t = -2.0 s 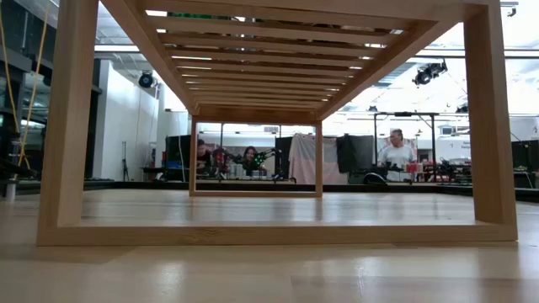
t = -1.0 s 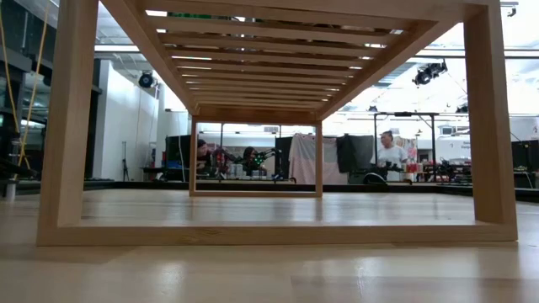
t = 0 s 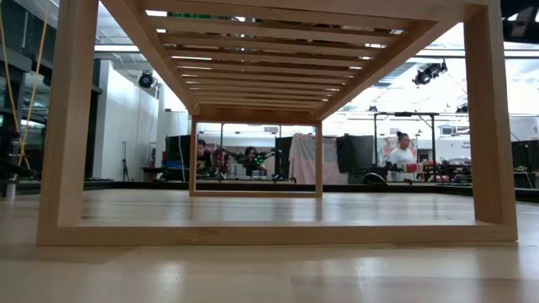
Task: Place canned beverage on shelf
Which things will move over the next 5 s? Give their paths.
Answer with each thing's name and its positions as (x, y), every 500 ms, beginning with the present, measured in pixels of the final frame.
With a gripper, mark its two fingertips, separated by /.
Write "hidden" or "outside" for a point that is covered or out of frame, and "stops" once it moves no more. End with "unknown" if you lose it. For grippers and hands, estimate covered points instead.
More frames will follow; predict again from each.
wooden slatted shelf: (269, 118) (252, 118) (231, 119) stops
green beverage can: (190, 10) (178, 10) (163, 12) stops
left gripper: (170, 13)/(216, 13) (158, 14)/(204, 14) (145, 17)/(190, 17) stops
right gripper: outside outside outside outside outside outside outside (422, 67)/(448, 83) (425, 94)/(452, 111) (428, 116)/(455, 133) (429, 118)/(456, 135)

